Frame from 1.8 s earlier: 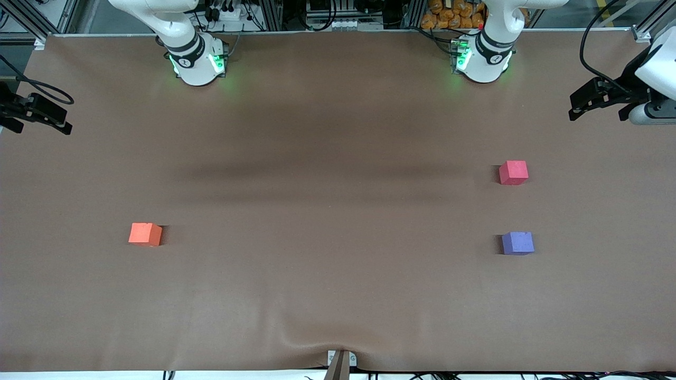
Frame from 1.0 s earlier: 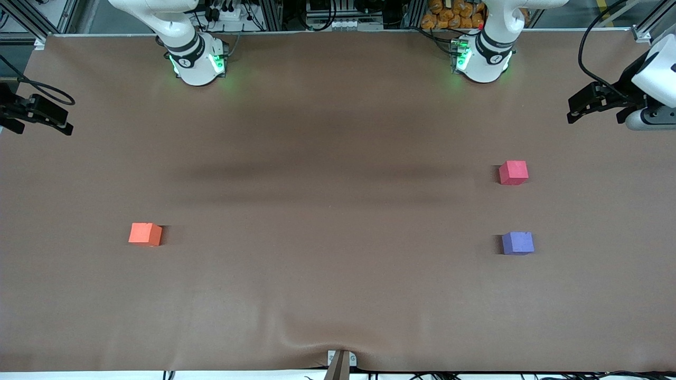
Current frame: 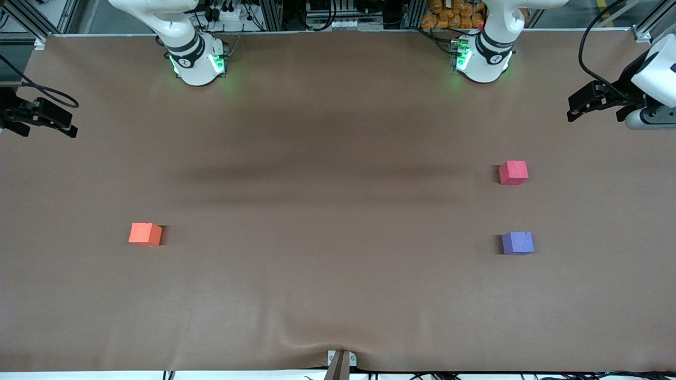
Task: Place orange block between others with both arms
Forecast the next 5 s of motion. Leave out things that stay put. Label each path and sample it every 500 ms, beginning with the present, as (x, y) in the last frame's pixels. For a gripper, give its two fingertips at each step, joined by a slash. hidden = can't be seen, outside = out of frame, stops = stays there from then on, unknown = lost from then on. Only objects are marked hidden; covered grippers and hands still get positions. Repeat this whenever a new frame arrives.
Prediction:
orange block: (146, 234) (146, 234) (146, 234) (146, 234) (146, 234) (146, 234) (146, 234) (146, 234) (146, 234) (157, 236) (194, 232)
robot's right gripper: (30, 132)/(74, 133) (52, 161)/(92, 162) (84, 202)/(118, 204) (89, 215)/(122, 217) (105, 221)/(135, 222) (117, 223)/(146, 223) (122, 230)/(151, 229) (125, 235)/(153, 234) (132, 237)/(151, 237) (138, 235)/(156, 234) (182, 242)/(198, 237)

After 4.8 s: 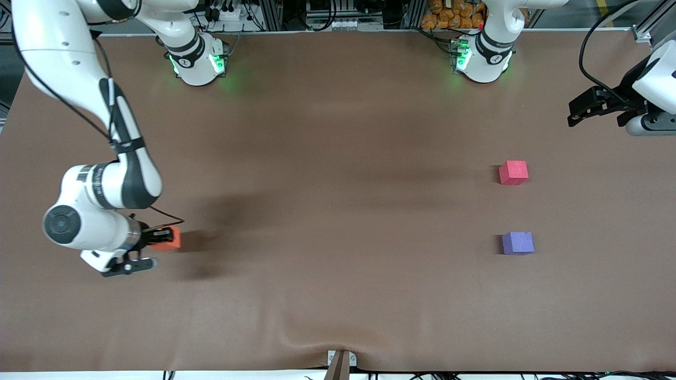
orange block: (165, 237) (237, 223) (309, 208) (340, 204) stops
robot's left gripper: (571, 123)/(616, 123) (562, 129)/(606, 129) (534, 146)/(575, 147) (512, 162)/(551, 165) (491, 179)/(529, 183) (464, 179)/(500, 178) (417, 182)/(452, 185) (368, 187)/(401, 193) (338, 195)/(368, 201) (334, 197)/(363, 201) (329, 200)/(357, 202)
robot's right gripper: (153, 242)/(169, 238) (230, 234)/(246, 228) (304, 212)/(320, 209) (332, 204)/(348, 204) (331, 205)/(350, 205) (328, 206)/(356, 207) (283, 211)/(314, 213) (184, 223)/(217, 222) (74, 198)/(111, 195) (30, 148)/(71, 145) (33, 144)/(76, 142)

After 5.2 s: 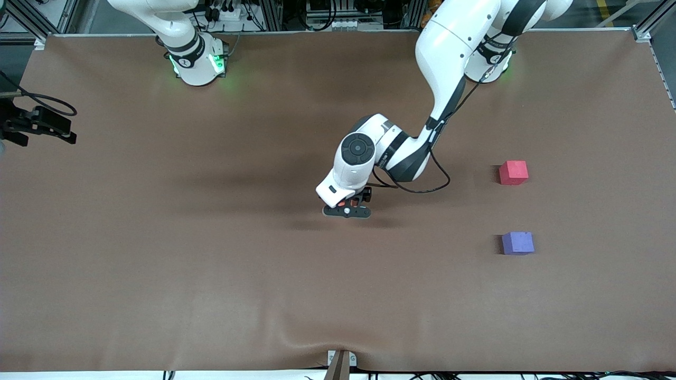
orange block: (342, 203) (342, 203) (344, 203) (405, 209) (478, 203) (507, 200) (514, 205) (514, 208) stops
robot's left gripper: (329, 200)/(355, 201) (330, 201)/(353, 202) (330, 203)/(346, 204) (389, 213)/(407, 210) (480, 199)/(498, 199) (503, 199)/(519, 200) (507, 202)/(523, 204) (506, 206)/(522, 208) (507, 208)/(523, 210) (510, 210)/(526, 211) (506, 210)/(532, 211)
robot's right gripper: (29, 142)/(73, 139) (20, 139)/(65, 137) (14, 141)/(60, 139) (13, 143)/(58, 140) (17, 144)/(62, 141) stops

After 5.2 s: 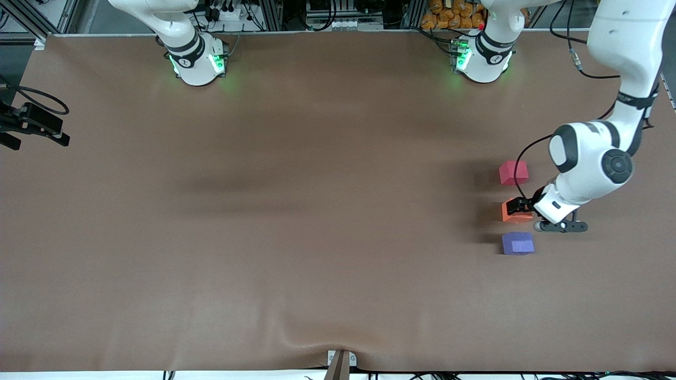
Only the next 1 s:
robot's left gripper: (509, 213)/(537, 213) (544, 194)/(578, 197) (579, 165)/(622, 168)

